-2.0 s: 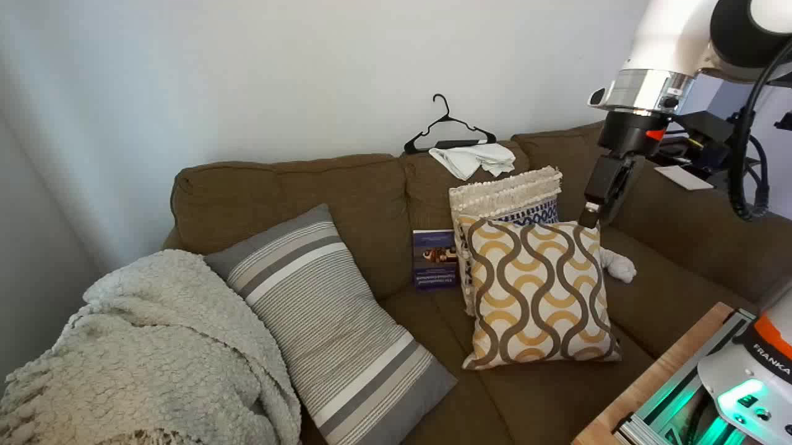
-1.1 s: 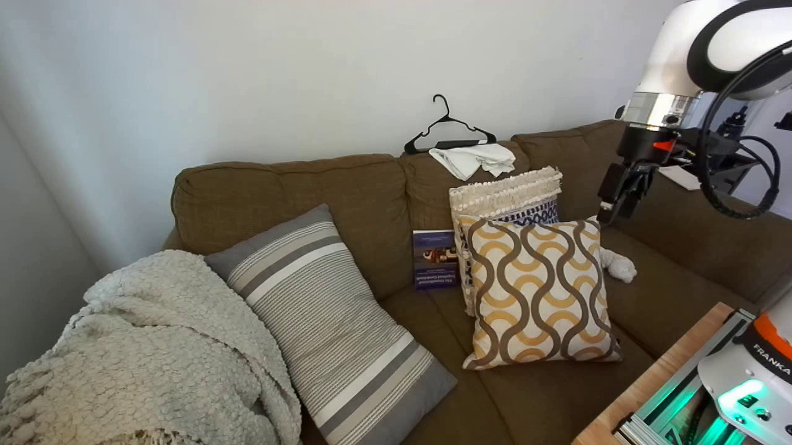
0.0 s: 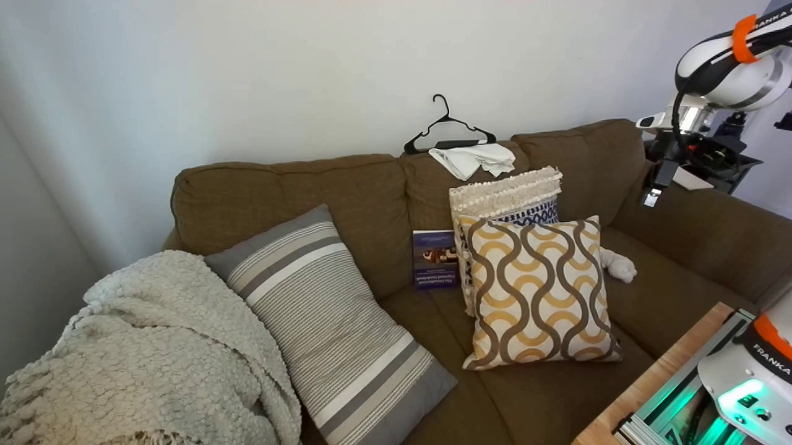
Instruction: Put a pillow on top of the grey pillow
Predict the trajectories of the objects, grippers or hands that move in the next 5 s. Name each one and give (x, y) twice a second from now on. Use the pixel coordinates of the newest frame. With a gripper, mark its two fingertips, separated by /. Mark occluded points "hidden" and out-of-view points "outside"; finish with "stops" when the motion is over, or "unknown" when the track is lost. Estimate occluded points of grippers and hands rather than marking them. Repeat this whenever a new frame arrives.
yellow and brown patterned pillow: (538, 294) (538, 294) (538, 294) (538, 294) (538, 294) (538, 294) (538, 294) (538, 294) (523, 278) (508, 260) (489, 242)
gripper: (641, 205)/(648, 207) (637, 203)/(645, 206) (589, 193)/(598, 204) (553, 204)/(564, 215) (546, 208)/(558, 218) (537, 219)/(549, 229) (531, 234)/(544, 242) (532, 238)/(541, 243) (532, 234)/(534, 235) (524, 224)/(526, 225) (507, 187)/(509, 189)

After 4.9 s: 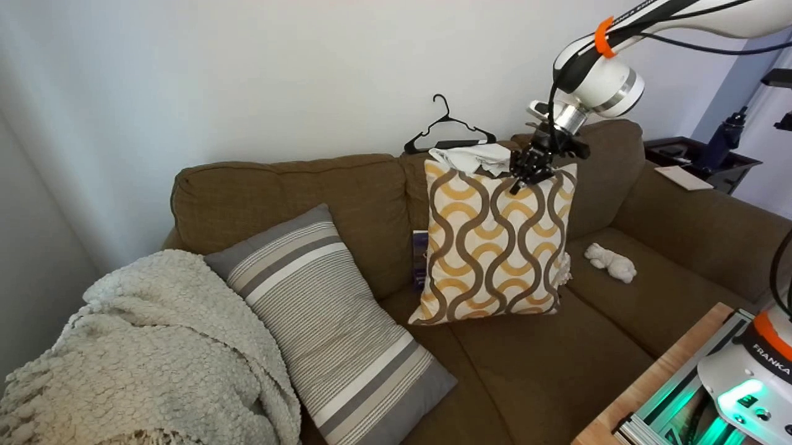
yellow and brown patterned pillow: (494, 245) (458, 225) (423, 206) (402, 209) (389, 225) (373, 230) (356, 236) (339, 243) (322, 250) (312, 258) (303, 267)
gripper: (510, 192)/(513, 194) (472, 154)/(474, 156) (434, 129)/(436, 131) (431, 145)/(434, 147) (406, 151)/(409, 153) (379, 157)/(382, 159) (363, 149)/(367, 151) (345, 149)/(349, 150) (313, 166)/(317, 168) (305, 173)/(309, 175) (260, 208)/(267, 211)

